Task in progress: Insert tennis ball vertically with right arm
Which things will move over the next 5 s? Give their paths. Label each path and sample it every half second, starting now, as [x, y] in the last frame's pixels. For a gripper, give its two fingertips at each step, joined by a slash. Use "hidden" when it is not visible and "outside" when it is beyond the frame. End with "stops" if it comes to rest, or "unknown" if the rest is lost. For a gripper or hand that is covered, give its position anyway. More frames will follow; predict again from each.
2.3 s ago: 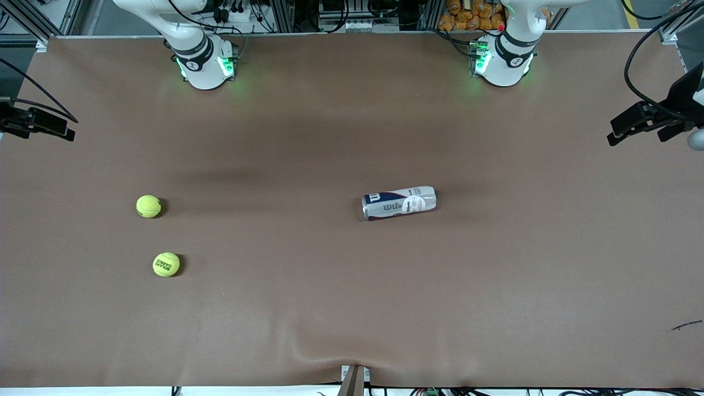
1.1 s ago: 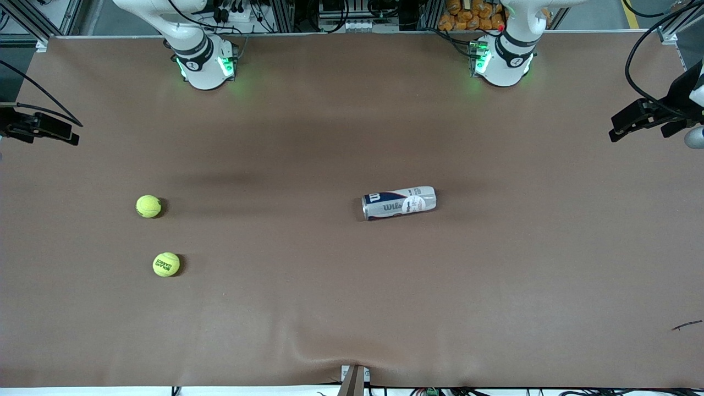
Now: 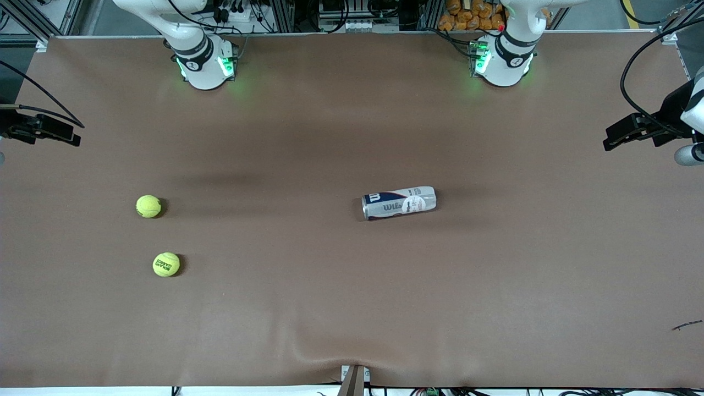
robot's left gripper: [607, 147]/[653, 143] [604, 150]/[649, 146] [557, 159]/[599, 159] [490, 173]/[528, 180] [442, 175]/[476, 185] [426, 172]/[457, 186] [424, 166]/[449, 182] [417, 171]/[434, 191] [406, 181]/[419, 202] [404, 184]/[415, 206] [407, 187]/[414, 211]
robot's right gripper: [37, 140]/[78, 142] [38, 142]/[79, 143] [38, 142]/[79, 144] [40, 143]/[80, 145] [48, 146]/[87, 148] [55, 150]/[93, 152] [70, 153]/[106, 155] [85, 162]/[119, 164] [99, 170]/[132, 171] [111, 183]/[143, 185] [110, 192]/[140, 193]

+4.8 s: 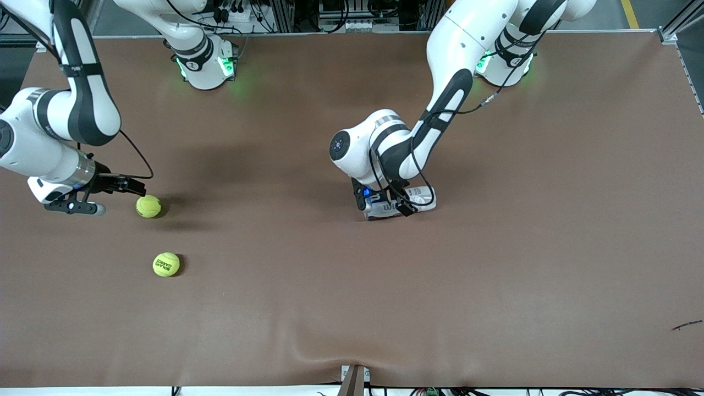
white and blue tennis ball can: [399, 204] [399, 204] [399, 204] [399, 204] [399, 204] [395, 207] [365, 213] [328, 218] [299, 221] [307, 231] [314, 238]
robot's left gripper: [406, 186]/[414, 210] [407, 187]/[414, 211] [413, 190]/[420, 214] [415, 190]/[421, 215] [417, 194]/[420, 213] [413, 196]/[417, 216] [380, 206]/[384, 222] [338, 216]/[344, 231] [307, 222]/[314, 238] [307, 235]/[317, 251] [314, 237]/[326, 254]
robot's right gripper: [112, 190]/[142, 193] [109, 199]/[138, 198] [110, 200]/[139, 199] [111, 200]/[140, 199] [115, 201]/[143, 200] [115, 201]/[143, 200] [113, 200]/[141, 200] [115, 200]/[143, 200] [124, 202]/[151, 203] [139, 204]/[163, 206] [146, 206]/[169, 208]

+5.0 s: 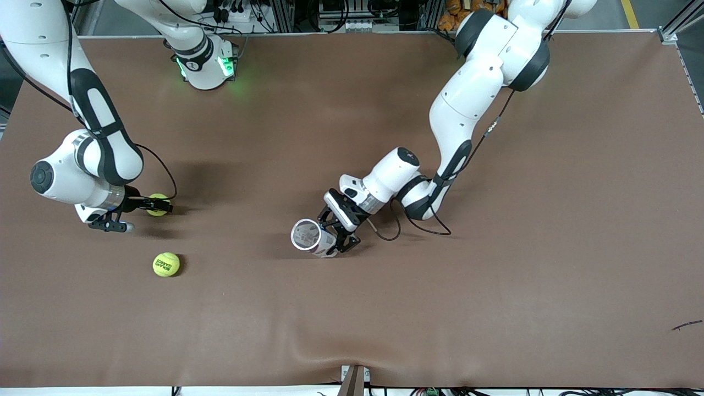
yellow tennis ball: [157, 205] [156, 205] [166, 206] [189, 208] [215, 211] [273, 222] [315, 219] [316, 222] [321, 232] stops
robot's right gripper: [146, 206]/[169, 208] [148, 205]/[172, 207] [152, 206]/[167, 208] [134, 205]/[152, 203] [214, 212]/[235, 213] [277, 224]/[295, 232] [313, 219]/[332, 226] [308, 219]/[333, 228] [301, 221]/[330, 232] [206, 237]/[237, 246] [152, 257]/[184, 252]

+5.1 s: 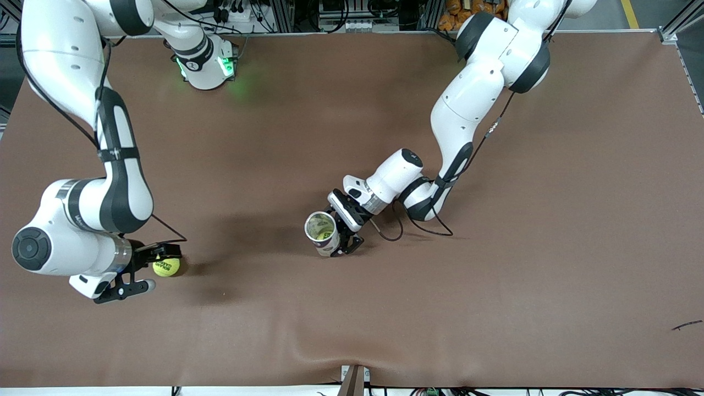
yellow tennis ball: [166, 264] [167, 264] [168, 264] [169, 263] [176, 257] [205, 240] [266, 219] [309, 217] [317, 222] [316, 223] [311, 226]
robot's right gripper: [147, 263]/[178, 255] [146, 273]/[174, 258] [154, 269]/[181, 255] [159, 268]/[178, 258] [164, 263]/[182, 254] [198, 234]/[219, 235] [261, 211]/[278, 223] [309, 210]/[326, 225] [308, 216]/[325, 231] [304, 212]/[326, 233] [302, 213]/[325, 235]

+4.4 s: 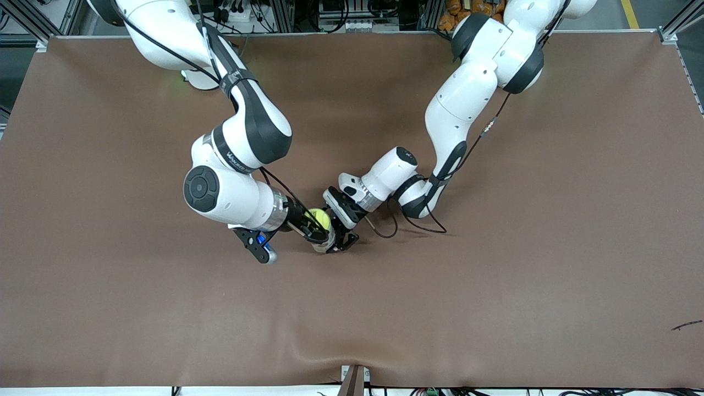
robot's left gripper: [311, 232]/[326, 252] [309, 233]/[324, 253] [309, 238]/[324, 258] [310, 238]/[325, 258] [309, 237]/[324, 257] [309, 237]/[324, 257] [310, 235]/[327, 258] [314, 232]/[331, 253] [330, 225]/[349, 246] [365, 226]/[387, 246] [411, 241]/[441, 258]
robot's right gripper: [305, 213]/[326, 233] [303, 212]/[326, 234] [306, 212]/[329, 235] [305, 225]/[327, 247] [303, 226]/[326, 248] [257, 216]/[287, 231] [162, 211]/[197, 215] [90, 197]/[125, 194] [54, 165]/[93, 159] [36, 133]/[80, 130] [25, 128]/[70, 125]

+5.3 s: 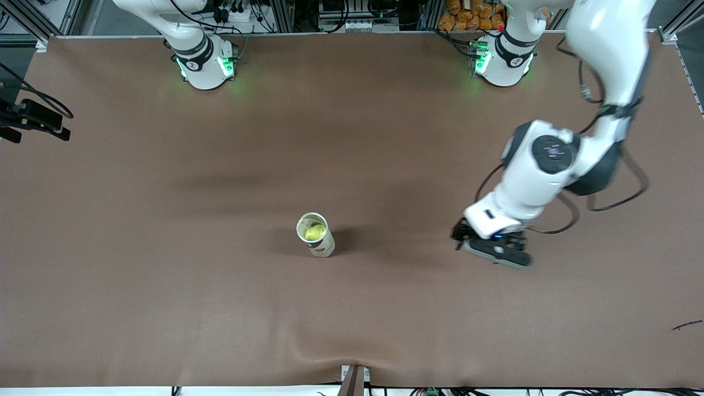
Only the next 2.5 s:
robot's left gripper: [457, 249]/[492, 261] [563, 221]/[611, 224] [591, 211]/[640, 209] [612, 153]/[663, 149] [589, 132]/[638, 129] [599, 116]/[649, 113]

